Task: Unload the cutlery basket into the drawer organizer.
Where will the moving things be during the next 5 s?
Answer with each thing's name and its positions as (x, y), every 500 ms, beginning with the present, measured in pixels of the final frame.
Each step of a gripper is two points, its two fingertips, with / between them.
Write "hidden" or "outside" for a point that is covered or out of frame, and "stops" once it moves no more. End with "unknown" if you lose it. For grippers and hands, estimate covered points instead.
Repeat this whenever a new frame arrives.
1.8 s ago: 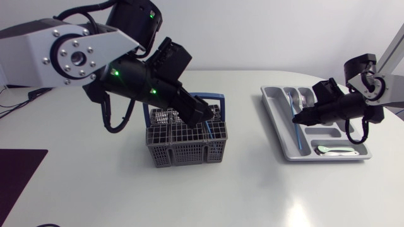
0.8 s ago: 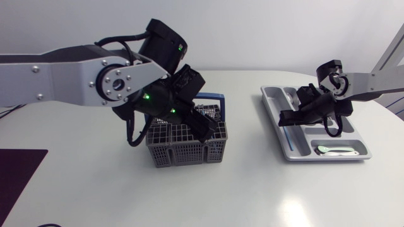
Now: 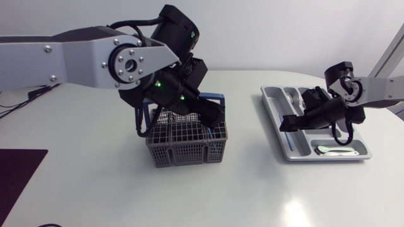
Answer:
blue chopstick: (210, 134) (210, 134) (211, 134) (211, 133) (208, 127) (203, 111) (214, 125) (225, 136) (233, 137) stops
robot's left gripper: (194, 114)/(219, 126) (199, 119)/(213, 125) (203, 118)/(210, 121) (207, 123)/(208, 123) (205, 114)/(206, 114) (196, 97)/(196, 97) (195, 85)/(195, 85) (219, 122)/(219, 122) (226, 118)/(226, 118) stops
robot's right gripper: (279, 131)/(300, 130) (279, 134)/(300, 132) (279, 135)/(299, 133) (279, 134)/(299, 132) (279, 135)/(299, 132) (282, 130)/(303, 126) (272, 122)/(291, 108) (253, 141)/(264, 123) (238, 154)/(245, 140) (233, 152)/(236, 146) (233, 151)/(234, 150)

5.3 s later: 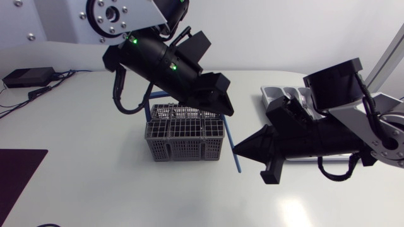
blue chopstick: (230, 140) (262, 129) (288, 120) (286, 121) (284, 131) stops
gray cutlery basket with blue handle: (185, 129) (185, 129) (185, 129) (185, 129) (185, 129) (187, 129) (195, 128) stops
robot's left gripper: (218, 117)/(233, 120) (192, 95)/(218, 96) (156, 81)/(183, 86) (129, 92)/(154, 96) (108, 101)/(133, 105) (123, 120)/(146, 128) (134, 122)/(156, 131) (135, 118)/(157, 128) (135, 118)/(157, 128) (121, 111)/(144, 120) (94, 102)/(122, 111)
robot's right gripper: (233, 152)/(233, 152) (271, 140)/(271, 140) (288, 129)/(288, 129) (286, 127)/(286, 127) (281, 126)/(297, 124) (245, 126)/(265, 119) (238, 133)/(258, 125) (234, 135)/(254, 125) (235, 135)/(255, 125) (247, 132)/(269, 123) (259, 121)/(284, 109)

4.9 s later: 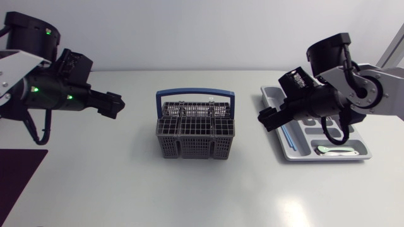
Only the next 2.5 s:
robot's left gripper: (98, 102)/(126, 111) (80, 105)/(111, 116) (68, 113)/(102, 128) (59, 122)/(94, 137) (55, 129)/(92, 142) (55, 137)/(91, 143)
robot's right gripper: (258, 121)/(281, 109) (273, 119)/(300, 107) (287, 120)/(319, 107) (304, 122)/(340, 109) (315, 128)/(354, 118) (318, 137)/(356, 133)

